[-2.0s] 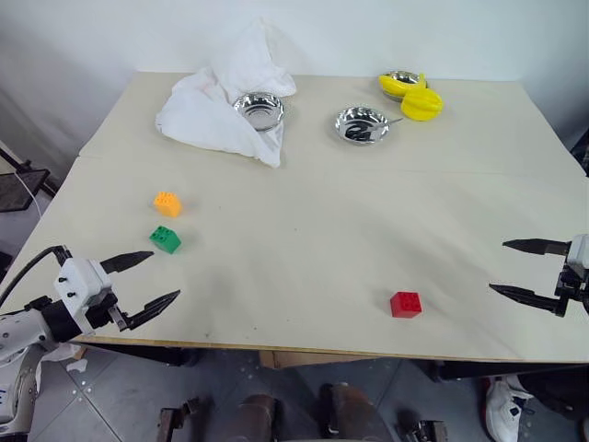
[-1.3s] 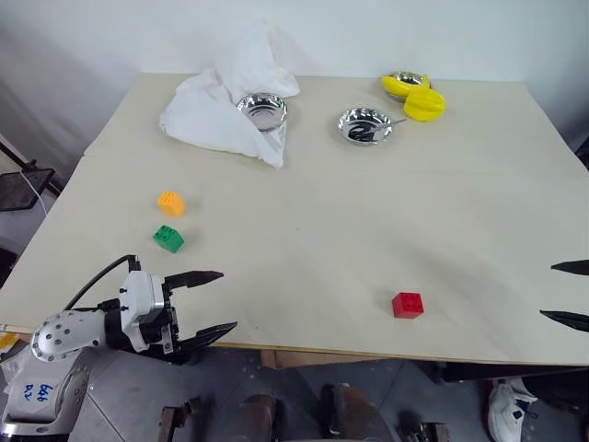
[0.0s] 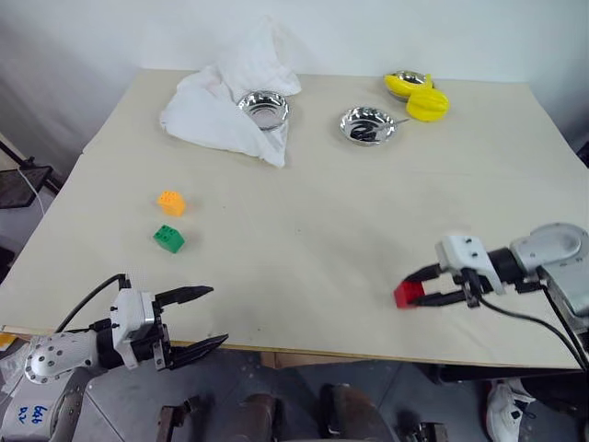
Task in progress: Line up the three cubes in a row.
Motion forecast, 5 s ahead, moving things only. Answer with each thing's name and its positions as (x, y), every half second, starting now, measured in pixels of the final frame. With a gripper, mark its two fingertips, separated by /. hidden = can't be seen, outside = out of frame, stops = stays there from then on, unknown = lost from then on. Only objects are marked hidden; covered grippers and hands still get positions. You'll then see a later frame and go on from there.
red toy block: (410, 295) (391, 245) (390, 245) (389, 245) (394, 246) (393, 245) (392, 245) (399, 247) (394, 245) stops
green toy block: (168, 239) (167, 239) (167, 239) (167, 239) (172, 237) (171, 237) (172, 236) (268, 229) (323, 240) stops
left gripper: (214, 289)/(229, 334) (217, 261)/(236, 304) (197, 261)/(220, 300) (100, 282)/(139, 297) (94, 266)/(136, 277) (128, 235)/(165, 248) (156, 233)/(181, 241) (267, 221)/(275, 239) (322, 230)/(325, 250) (327, 231)/(329, 251) (318, 224)/(320, 249)
right gripper: (404, 280)/(410, 303) (387, 231)/(389, 251) (400, 203)/(400, 238) (452, 220)/(445, 261) (456, 235)/(448, 280) (443, 238)/(437, 283) (436, 247)/(432, 291) (468, 260)/(459, 305) (489, 276)/(475, 322) (490, 278)/(474, 324) (483, 271)/(468, 317)

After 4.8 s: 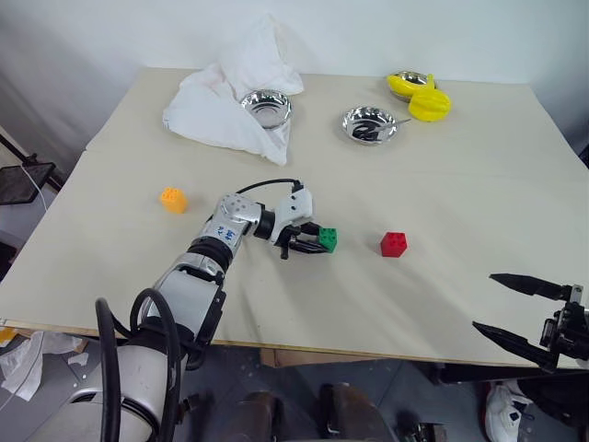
orange toy block: (173, 200) (171, 201) (173, 201) (177, 200) (183, 200) (203, 206) (223, 213) (261, 233) (265, 233) stops
left gripper: (326, 230)/(329, 250) (306, 216)/(307, 247) (171, 251)/(197, 272) (86, 260)/(129, 271) (111, 213)/(151, 219) (158, 212)/(187, 223) (206, 211)/(222, 226) (260, 225)/(267, 246) (265, 223)/(271, 247) (270, 221)/(274, 248) (246, 226)/(251, 259)
right gripper: (489, 275)/(472, 321) (476, 265)/(461, 311) (448, 242)/(437, 286) (428, 225)/(418, 267) (425, 228)/(413, 270) (435, 235)/(419, 276) (446, 242)/(425, 281) (460, 250)/(436, 288) (469, 256)/(442, 295) (479, 263)/(449, 302) (481, 262)/(454, 301)

